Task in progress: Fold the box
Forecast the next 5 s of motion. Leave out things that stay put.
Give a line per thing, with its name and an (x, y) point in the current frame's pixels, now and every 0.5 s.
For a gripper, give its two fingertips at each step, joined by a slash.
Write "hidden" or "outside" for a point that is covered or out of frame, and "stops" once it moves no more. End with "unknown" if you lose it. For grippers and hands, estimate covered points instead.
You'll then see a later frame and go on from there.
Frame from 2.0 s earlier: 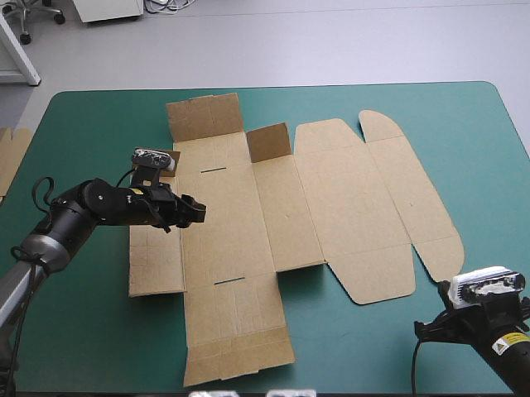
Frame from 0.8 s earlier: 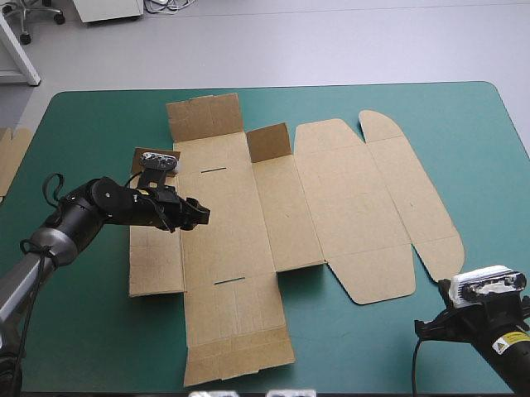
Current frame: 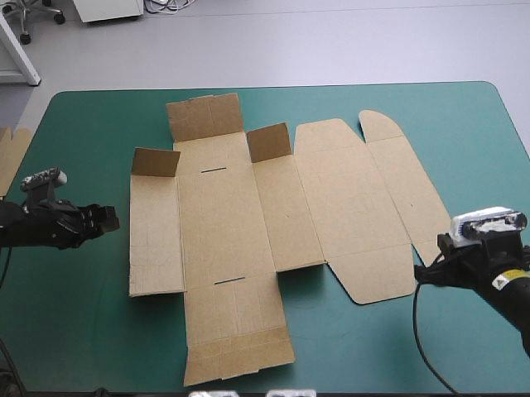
brown cardboard box: (282, 225) (282, 225) (282, 225) (283, 225) (283, 225) (279, 226) (283, 234) (267, 253) (259, 236) (265, 252) (277, 247)
left gripper: (117, 224)/(108, 222) (141, 259)/(132, 266) (149, 259)/(140, 266) (157, 259)/(148, 265) (161, 252)/(151, 258) (155, 234)/(148, 238) (162, 213)/(155, 214) (166, 191)/(161, 187) (175, 163)/(174, 154) (198, 164)/(200, 153) (222, 150)/(223, 140)
right gripper: (441, 239)/(470, 235) (423, 195)/(454, 194) (421, 193)/(453, 193) (420, 192)/(452, 192) (420, 192)/(451, 191) (419, 192)/(451, 192) (419, 193)/(450, 192) (419, 194)/(450, 193) (418, 193)/(450, 192) (419, 185)/(452, 184) (440, 170)/(473, 167)

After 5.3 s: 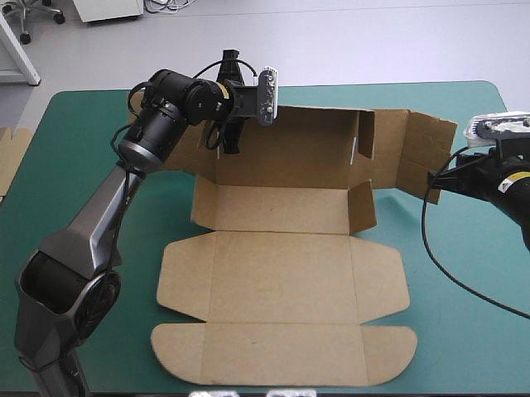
brown cardboard box: (286, 237) (291, 244) (295, 250) (296, 251) (296, 251) (296, 250) (293, 250) (289, 251) stops
left gripper: (234, 137)/(235, 128) (241, 159)/(241, 150) (247, 178)/(247, 169) (250, 182)/(250, 172) (252, 180)/(251, 171) (254, 178)/(253, 169) (256, 174)/(255, 165) stops
right gripper: (459, 158)/(492, 156) (452, 134)/(484, 134) (444, 114)/(473, 115) (432, 109)/(453, 111) (424, 111)/(438, 106) (406, 119)/(415, 114) (398, 130)/(406, 126) (390, 150)/(397, 146) (380, 181)/(387, 176) (375, 199)/(382, 193) (356, 198)/(363, 192)

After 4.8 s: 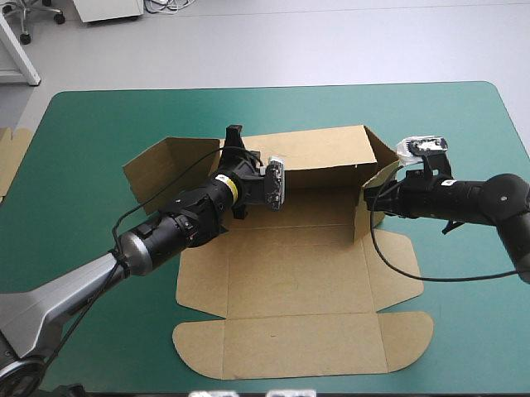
right gripper: (366, 198)/(372, 192) (341, 198)/(350, 192) (368, 190)/(391, 188) (415, 154)/(444, 152) (426, 109)/(441, 104) (401, 131)/(407, 125) (386, 170)/(392, 165) (381, 190)/(387, 186) (373, 194)/(379, 190) (359, 204)/(365, 199) (345, 216)/(351, 209)

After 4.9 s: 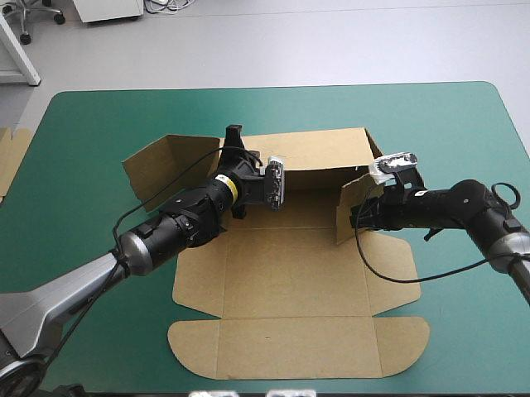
right gripper: (350, 218)/(356, 210) (320, 210)/(326, 204) (320, 201)/(328, 193) (339, 203)/(353, 194) (399, 195)/(419, 188) (430, 129)/(450, 128) (415, 139)/(426, 134) (404, 156)/(412, 152) (388, 178)/(394, 174) (376, 190)/(382, 185) (366, 197)/(371, 190)

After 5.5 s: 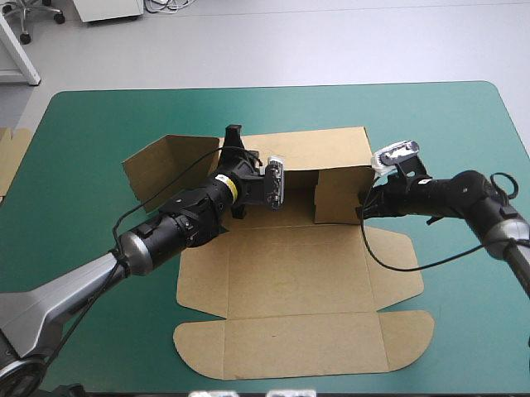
brown cardboard box: (286, 251) (281, 252) (277, 252) (277, 249) (277, 248) (277, 248) (276, 248) (271, 250) stops
left gripper: (257, 172)/(256, 163) (253, 171)/(252, 162) (249, 170)/(249, 161) (246, 170)/(245, 160) (246, 170)/(245, 160) (246, 170)/(245, 160) (248, 172)/(246, 159) (257, 183)/(253, 150) (264, 200)/(250, 162) (198, 172)/(192, 142) (82, 153)/(75, 131)
right gripper: (357, 203)/(361, 195) (347, 198)/(362, 191) (338, 191)/(363, 184) (335, 174)/(358, 171) (335, 173)/(356, 171) (337, 172)/(355, 172) (339, 174)/(351, 174) (335, 174)/(345, 174) stops

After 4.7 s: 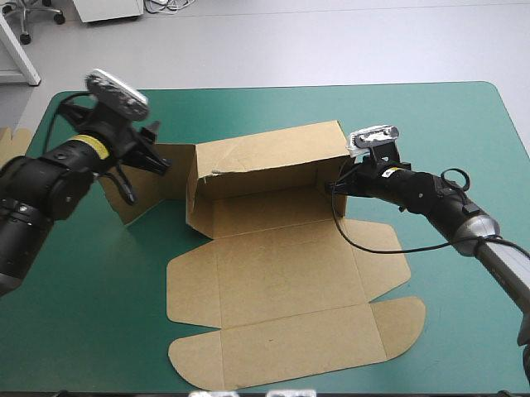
brown cardboard box: (270, 250) (278, 252) (303, 252) (313, 256) (310, 254) (308, 243) stops
left gripper: (156, 150)/(157, 125) (62, 164)/(51, 144) (51, 177)/(36, 161) (62, 178)/(47, 163) (69, 177)/(54, 163) (70, 178)/(57, 164) stops
right gripper: (335, 175)/(344, 175) (344, 176)/(353, 174) (363, 171)/(371, 167) (368, 162)/(376, 158) (366, 149)/(373, 145) (369, 134)/(375, 126) (357, 167)/(362, 157) (342, 173)/(342, 162) (337, 168)/(337, 158) (341, 164)/(345, 156) (349, 161)/(355, 153)

